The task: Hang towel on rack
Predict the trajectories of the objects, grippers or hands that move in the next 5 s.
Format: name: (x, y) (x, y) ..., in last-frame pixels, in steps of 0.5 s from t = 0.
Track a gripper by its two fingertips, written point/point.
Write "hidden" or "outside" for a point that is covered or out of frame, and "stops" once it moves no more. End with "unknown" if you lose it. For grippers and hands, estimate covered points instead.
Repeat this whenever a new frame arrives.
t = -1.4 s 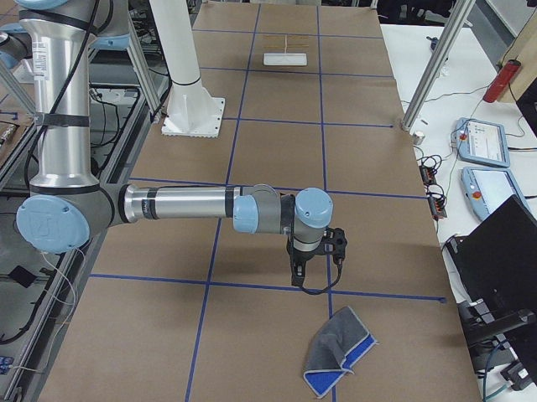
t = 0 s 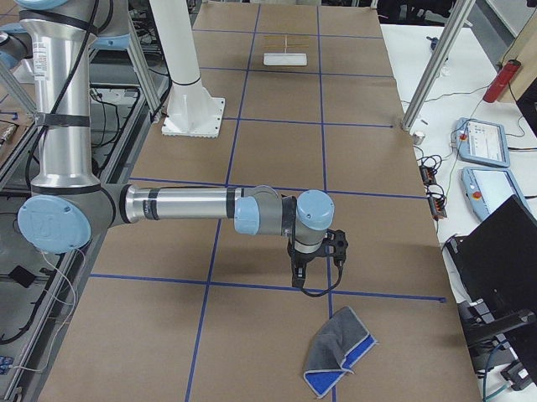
grey and blue towel: (337, 351) (337, 351) (337, 351) (337, 351) (337, 351) (337, 351) (337, 351) (337, 351) (337, 351) (337, 351) (346, 328)
robot's left gripper: outside/(300, 3) outside/(300, 3) outside/(301, 2) outside/(303, 1) outside/(312, 3) (316, 1)/(318, 8) (325, 7)/(328, 12) (327, 9)/(331, 14) (327, 12)/(330, 17) (327, 12)/(330, 18) (327, 18)/(331, 23)
robot's right gripper: (297, 252)/(296, 281) (298, 251)/(297, 280) (299, 250)/(298, 278) (305, 246)/(306, 274) (313, 257)/(316, 286) (327, 295)/(333, 325) (344, 314)/(348, 345) (347, 333)/(345, 365) (343, 338)/(337, 369) (342, 342)/(339, 360) (353, 332)/(352, 332)

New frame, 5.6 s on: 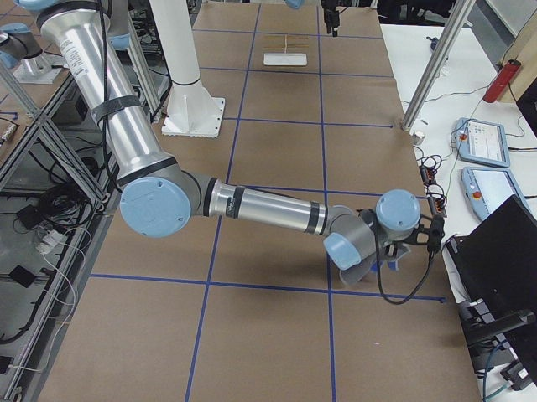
grey and blue towel: (373, 260) (365, 169) (343, 138) (319, 116) (301, 102) (297, 101) (297, 101) (297, 102) (298, 102) (300, 98) (306, 83)
robot's left gripper: (328, 36)/(333, 39) (326, 52)/(333, 53) (323, 67)/(332, 66) (319, 75)/(329, 71) (318, 79)/(329, 74) (315, 83)/(325, 79) (313, 84)/(322, 81) (313, 84)/(319, 82) (311, 86)/(315, 85) (311, 85)/(311, 85) (315, 77)/(316, 77)
robot's right gripper: (393, 239)/(393, 240) (384, 137)/(384, 138) (341, 82)/(341, 82) (316, 76)/(316, 76) (306, 75)/(306, 75) (303, 73)/(303, 73) (303, 75)/(303, 75) (302, 75)/(303, 75) (302, 74)/(303, 75) (302, 75)/(302, 75) (297, 76)/(300, 83)

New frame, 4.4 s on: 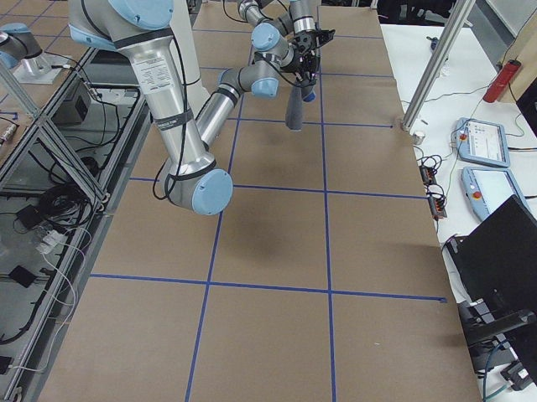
grey and blue towel: (298, 102) (304, 87) (310, 72) (316, 57) (312, 43) (302, 42) (291, 43) stops
robot's left gripper: (312, 85)/(312, 85) (313, 81)/(313, 81) (320, 63)/(320, 63) (319, 35)/(319, 35) (313, 18)/(313, 18) (300, 23)/(301, 23) (293, 25)/(293, 25) (288, 25)/(288, 25) (290, 26)/(292, 27) (293, 17)/(296, 21) (299, 4)/(299, 10)
robot's right gripper: (302, 75)/(303, 75) (298, 76)/(300, 79) (298, 83)/(304, 100) (296, 125)/(304, 143) (308, 171)/(314, 192) (308, 189)/(312, 210) (308, 199)/(311, 221) (312, 208)/(315, 231) (312, 211)/(314, 235) (311, 220)/(312, 245) (310, 255)/(312, 283)

